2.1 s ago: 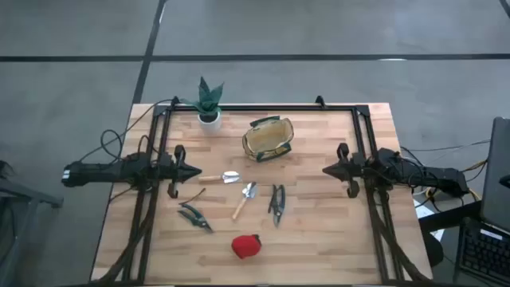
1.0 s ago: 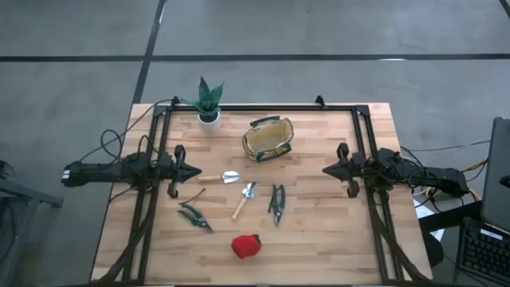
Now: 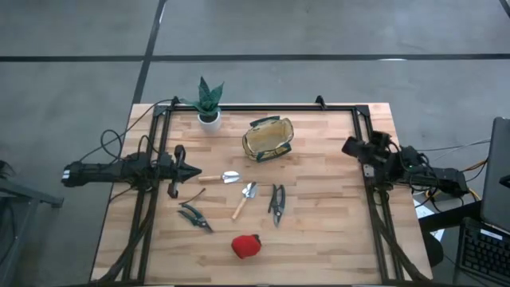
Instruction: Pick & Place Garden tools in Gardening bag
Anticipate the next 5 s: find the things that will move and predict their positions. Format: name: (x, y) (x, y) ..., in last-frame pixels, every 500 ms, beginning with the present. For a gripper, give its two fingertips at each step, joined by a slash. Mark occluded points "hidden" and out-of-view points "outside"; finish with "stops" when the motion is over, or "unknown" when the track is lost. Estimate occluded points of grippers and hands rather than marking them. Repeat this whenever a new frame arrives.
red gardening gloves: (246, 246) (246, 246) (246, 246) (246, 246) (246, 246) (246, 246) (246, 246) (243, 246) (242, 230) (240, 214) (244, 170)
robot's right gripper: (347, 143)/(347, 143) (327, 160)/(327, 160) (295, 170)/(295, 170) (269, 196)/(269, 196) (249, 224)/(248, 218) (247, 241)/(242, 227) (252, 254)/(247, 242) (249, 248)/(246, 240) (248, 238)/(248, 237) (244, 217)/(244, 216) (247, 169)/(247, 168)

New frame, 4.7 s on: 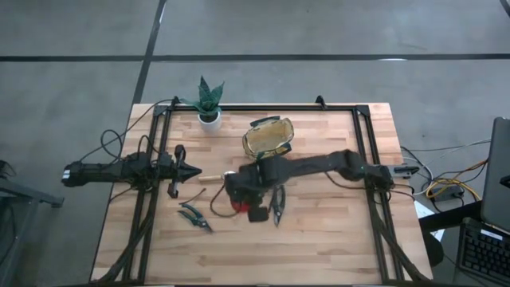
red gardening gloves: (241, 202) (245, 149) (264, 128) (266, 134) (267, 139) stops
robot's right gripper: (247, 199)/(246, 199) (251, 150)/(251, 149) (268, 127)/(268, 126) (272, 131)/(272, 130) (275, 137)/(274, 136) (268, 139)/(267, 133) (274, 139)/(274, 128) (276, 167)/(277, 158) (258, 197)/(257, 188) (268, 212)/(264, 205) (266, 215)/(261, 208)

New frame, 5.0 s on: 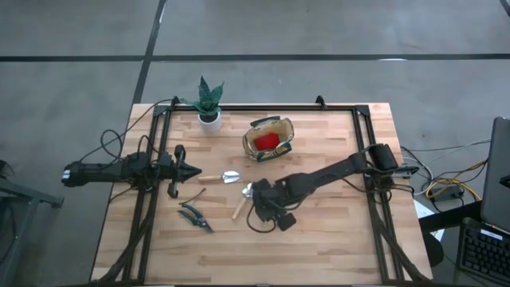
straight green pruning snips: hidden hidden hidden hidden (274, 204) (270, 206) (259, 197) (246, 181) (243, 159) (242, 141) (246, 134)
wooden-handled trowel: (245, 199) (245, 199) (245, 199) (245, 199) (245, 199) hidden hidden (235, 195) (223, 187) stops
robot's right gripper: (266, 215)/(261, 208) (268, 211)/(264, 204) (268, 211)/(266, 206) (267, 211)/(267, 211) (262, 210)/(262, 210) (247, 202)/(247, 202) (239, 188)/(239, 188) (234, 170)/(234, 170) (232, 145)/(232, 145) (238, 119)/(238, 119) (239, 110)/(239, 110)

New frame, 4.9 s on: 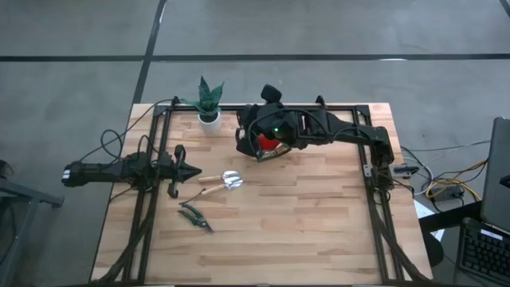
straight green pruning snips: (245, 134) (247, 133) (248, 132) (248, 136) (247, 140) (246, 143) stops
robot's right gripper: (238, 112)/(238, 112) (240, 108)/(240, 107) (245, 109)/(245, 109) (246, 105)/(246, 105) (241, 113)/(241, 113) (242, 120)/(242, 120) (243, 125)/(243, 125) (243, 128)/(243, 128) (243, 128)/(243, 126) (245, 124)/(249, 114) (241, 137)/(246, 126)

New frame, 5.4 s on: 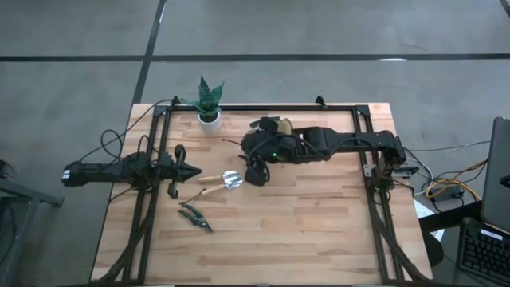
curved green pruning shears: (196, 217) (196, 217) (196, 217) (196, 217) (196, 217) (196, 217) (196, 217) (198, 218) (208, 214) (217, 193) (228, 178)
robot's left gripper: (202, 172)/(202, 173) (201, 170)/(200, 170) (196, 161)/(196, 161) (199, 182)/(200, 183) (193, 188)/(197, 194) (193, 194)/(198, 200) (195, 197)/(197, 200) (201, 199)/(201, 200) (215, 186)/(215, 186) (225, 178)/(225, 178) (229, 171)/(229, 171)
robot's right gripper: (239, 155)/(242, 144) (233, 176)/(235, 165) (233, 180)/(235, 170) (237, 180)/(239, 172) (239, 180)/(241, 173) (243, 179)/(244, 173) (243, 179)/(244, 174) (244, 178)/(244, 175) (241, 178)/(242, 173) (234, 182)/(235, 176) (231, 177)/(235, 166)

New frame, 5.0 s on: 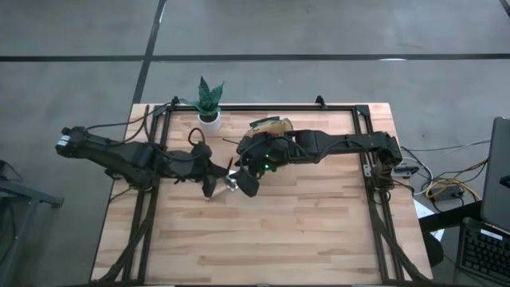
curved green pruning shears: (228, 178) (225, 185) (224, 183) (227, 173) (227, 176) (228, 172) (238, 166) (249, 156) (273, 133) (295, 120) (302, 112)
robot's left gripper: (229, 171)/(229, 171) (230, 165)/(230, 165) (229, 163)/(229, 163) (229, 163)/(229, 163) stops
robot's right gripper: (231, 177)/(235, 166) (226, 168)/(230, 158) (222, 161)/(226, 152) (223, 158)/(224, 156) (224, 156)/(224, 156) (224, 156)/(224, 156) (229, 153)/(229, 153) (245, 136)/(245, 136) (272, 111)/(272, 111) (294, 96)/(295, 96) (305, 82)/(305, 82)

